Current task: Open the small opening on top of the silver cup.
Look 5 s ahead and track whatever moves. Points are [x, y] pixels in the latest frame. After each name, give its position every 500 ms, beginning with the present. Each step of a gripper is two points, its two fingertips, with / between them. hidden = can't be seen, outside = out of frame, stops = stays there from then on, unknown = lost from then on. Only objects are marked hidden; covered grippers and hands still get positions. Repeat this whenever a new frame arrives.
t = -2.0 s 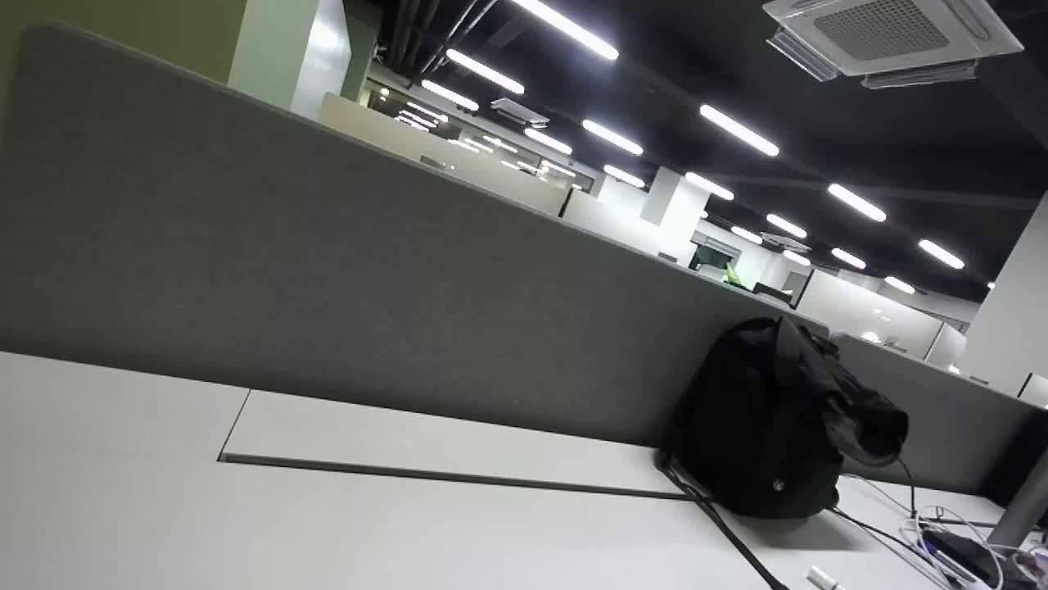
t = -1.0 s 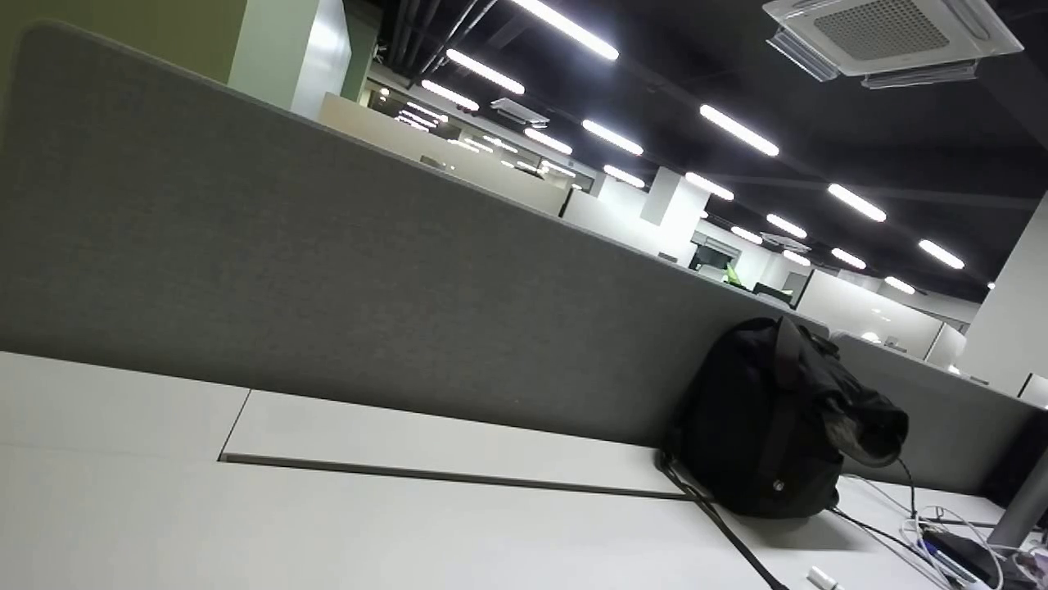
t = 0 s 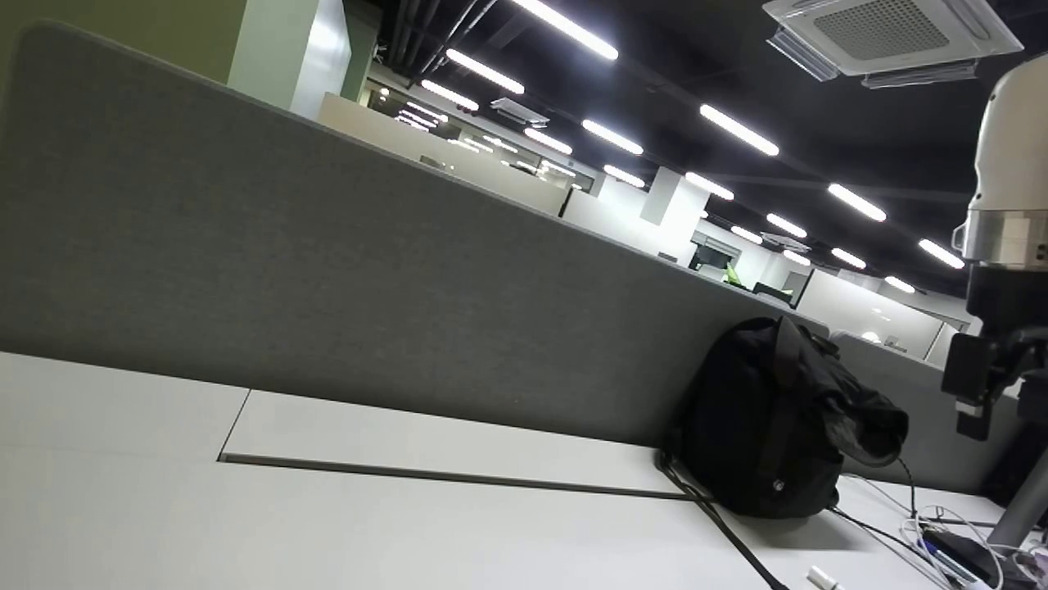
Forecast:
gripper: [1026, 418]/[972, 435] [1019, 451]/[976, 472] [955, 552]/[936, 564] [913, 565]/[912, 565] [913, 569]/[913, 569] [913, 569]/[913, 569] [894, 588]/[893, 588] outside outside outside outside

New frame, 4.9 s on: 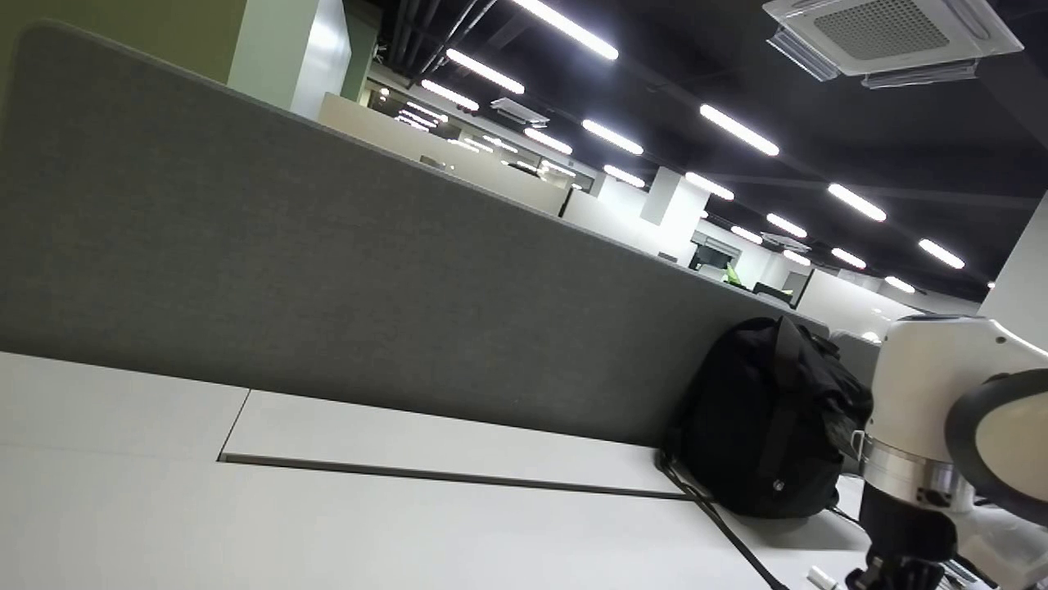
gripper: outside outside outside outside outside outside outside outside outside [926, 588]/[926, 588] [918, 519]/[918, 519]

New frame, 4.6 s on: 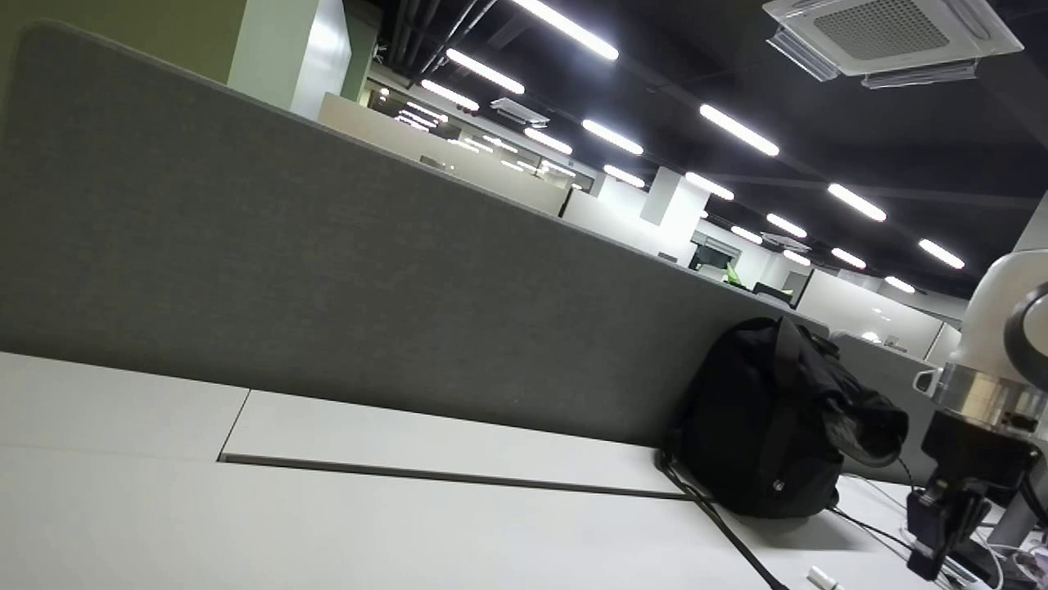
gripper: [921, 574]/[921, 574] [923, 506]/[923, 506] [959, 473]/[959, 473] [948, 502]/[948, 502] outside outside outside outside outside [973, 483]/[964, 483] [998, 451]/[975, 450]

